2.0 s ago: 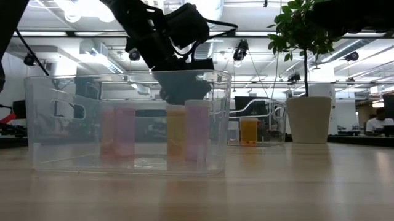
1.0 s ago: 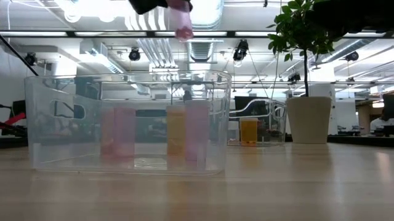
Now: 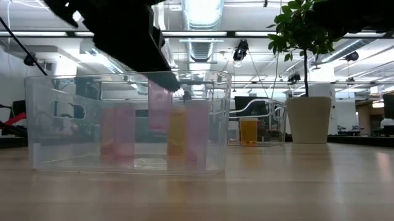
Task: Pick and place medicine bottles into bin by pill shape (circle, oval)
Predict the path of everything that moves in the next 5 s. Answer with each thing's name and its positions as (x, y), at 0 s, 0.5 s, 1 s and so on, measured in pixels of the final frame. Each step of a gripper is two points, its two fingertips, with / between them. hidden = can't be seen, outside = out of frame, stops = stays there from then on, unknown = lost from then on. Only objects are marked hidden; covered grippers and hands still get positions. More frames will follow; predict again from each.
pink pill bottle: (160, 103) (159, 117) (158, 130) stops
robot's left gripper: (175, 82)/(173, 81) (172, 105)/(168, 105) (174, 98)/(170, 98) (177, 73)/(172, 69) (185, 2)/outside (191, 0)/outside (190, 32)/(190, 30) (159, 78)/(162, 78) (126, 102)/(129, 102) (109, 106)/(118, 107) (95, 118)/(104, 121)
robot's right gripper: (309, 15)/(301, 22) (309, 16)/(301, 22) (309, 16)/(301, 22) (309, 16)/(301, 22) (310, 19)/(301, 29) (312, 29)/(302, 40) (311, 26)/(302, 35) stops

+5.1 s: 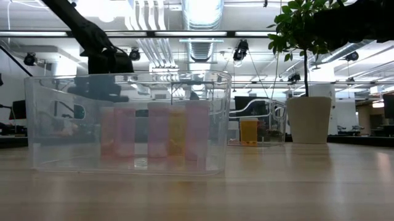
small clear pill bottle: hidden hidden hidden hidden (147, 93) (166, 99) (193, 107) (217, 116) (215, 128) (215, 131) (215, 131)
robot's left gripper: (94, 119)/(104, 121) (88, 123)/(98, 126) (91, 125)/(100, 127) (95, 125)/(99, 126) (127, 100)/(130, 100) (185, 59)/(188, 58) (226, 73)/(228, 72) (223, 108)/(225, 108) (222, 115)/(225, 114) (220, 116)/(226, 115) (222, 96)/(228, 95)

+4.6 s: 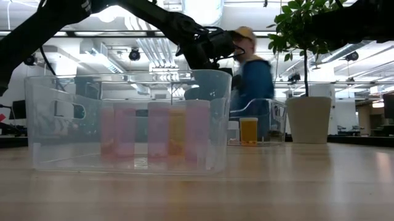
robot's left gripper: (220, 116)/(226, 115) (224, 86)/(229, 84) (222, 107)/(224, 107) (220, 117)/(220, 117) (224, 114)/(224, 114) (220, 112)/(220, 112) (221, 117)/(221, 117) (221, 109)/(222, 109) (220, 114)/(221, 114) (224, 116)/(224, 116) (221, 120)/(221, 120)

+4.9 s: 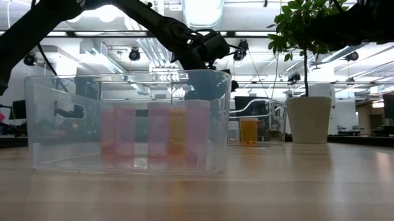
robot's left gripper: (223, 118)/(223, 117) (222, 113)/(223, 113) (233, 81)/(234, 81) (205, 25)/(205, 25) (125, 4)/(125, 3) (99, 22)/(98, 21) (93, 20)/(93, 20) (95, 27)/(95, 27) (97, 34)/(96, 33) (98, 40)/(98, 39) (99, 44)/(98, 44)
robot's right gripper: (307, 32)/(301, 38) (306, 33)/(301, 38) (306, 33)/(301, 38) (307, 33)/(301, 38) (315, 25)/(309, 29) (318, 30)/(315, 32) (317, 37)/(315, 39) (318, 51)/(314, 54) stops

